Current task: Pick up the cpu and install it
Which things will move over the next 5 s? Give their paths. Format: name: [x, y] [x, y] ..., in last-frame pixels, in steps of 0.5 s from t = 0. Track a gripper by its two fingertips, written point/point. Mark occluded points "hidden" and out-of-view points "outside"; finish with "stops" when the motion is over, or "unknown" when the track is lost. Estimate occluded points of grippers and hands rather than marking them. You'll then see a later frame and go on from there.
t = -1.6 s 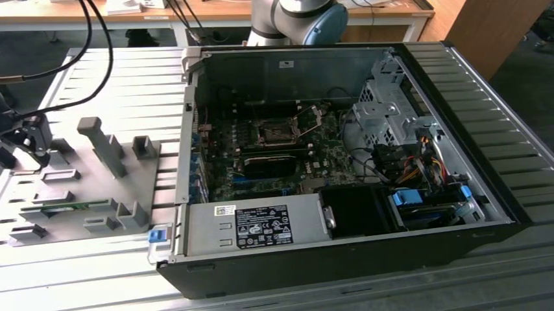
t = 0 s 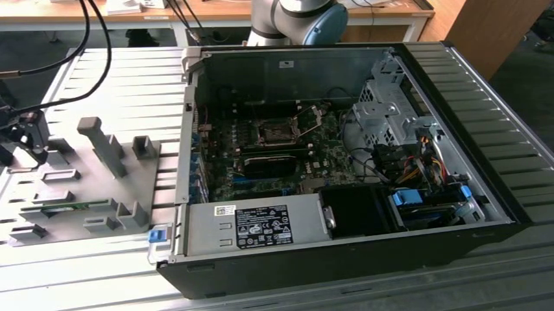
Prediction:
silver square CPU: [25, 159] [24, 158] [24, 157] [23, 157] [22, 156] [22, 155] [21, 154] [20, 153] stops
gripper: [46, 176]/[16, 179] [45, 176]/[16, 179] [44, 175]/[15, 178] [44, 174]/[14, 177] [43, 174]/[14, 177] [43, 173]/[13, 176] [42, 172]/[12, 175] [42, 171]/[12, 174] [41, 171]/[11, 173] stops

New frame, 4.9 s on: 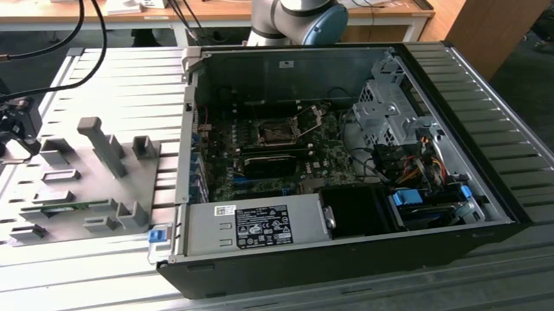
silver square CPU: [17, 150] [16, 149] [15, 148] [13, 146] [10, 143] [5, 137] hidden hidden hidden hidden hidden
gripper: [39, 168]/[8, 171] [38, 167]/[7, 170] [37, 166]/[6, 169] [35, 165]/[5, 168] [33, 163]/[2, 165] [28, 158]/outside [19, 149]/outside [8, 139]/outside outside outside outside

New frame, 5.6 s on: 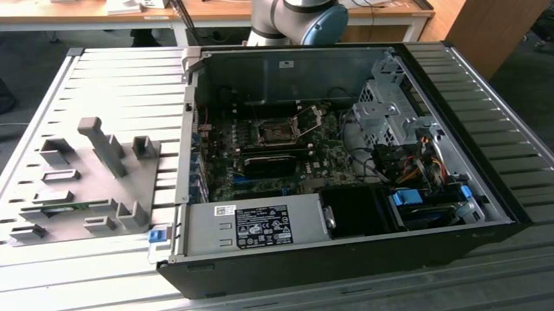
gripper: outside outside outside outside outside outside outside outside outside [1, 75]/outside [4, 75]/outside

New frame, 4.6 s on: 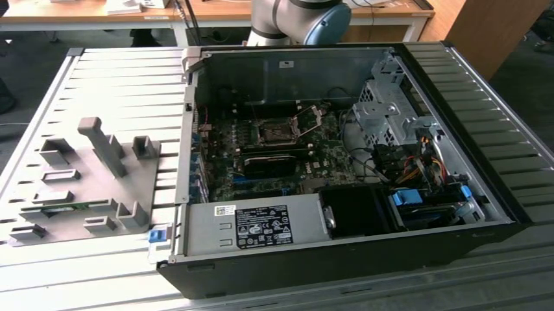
silver square CPU: hidden hidden hidden hidden [1, 52] [10, 52] [18, 52] [27, 52] [36, 52] [44, 52] [53, 51]
gripper: [1, 75]/outside [4, 75]/outside [7, 75]/outside [11, 74]/outside [20, 74]/outside [31, 73]/outside [40, 72]/outside [50, 72]/[9, 74] [59, 71]/[18, 73] [66, 70]/[25, 72] [75, 69]/[35, 72]

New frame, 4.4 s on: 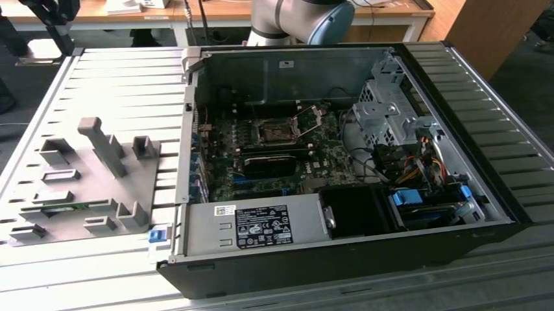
silver square CPU: [42, 52] [51, 51] [61, 51] [69, 51] [82, 50] [95, 50] [108, 50] [122, 49] [137, 49] [153, 49] [171, 49]
gripper: [64, 70]/[24, 73] [73, 70]/[33, 72] [82, 69]/[42, 71] [89, 68]/[49, 70] [101, 68]/[61, 70] [115, 67]/[76, 69] [127, 65]/[89, 67] [138, 63]/[100, 65] [154, 62]/[118, 63] [169, 61]/[134, 63] [187, 61]/[152, 63]

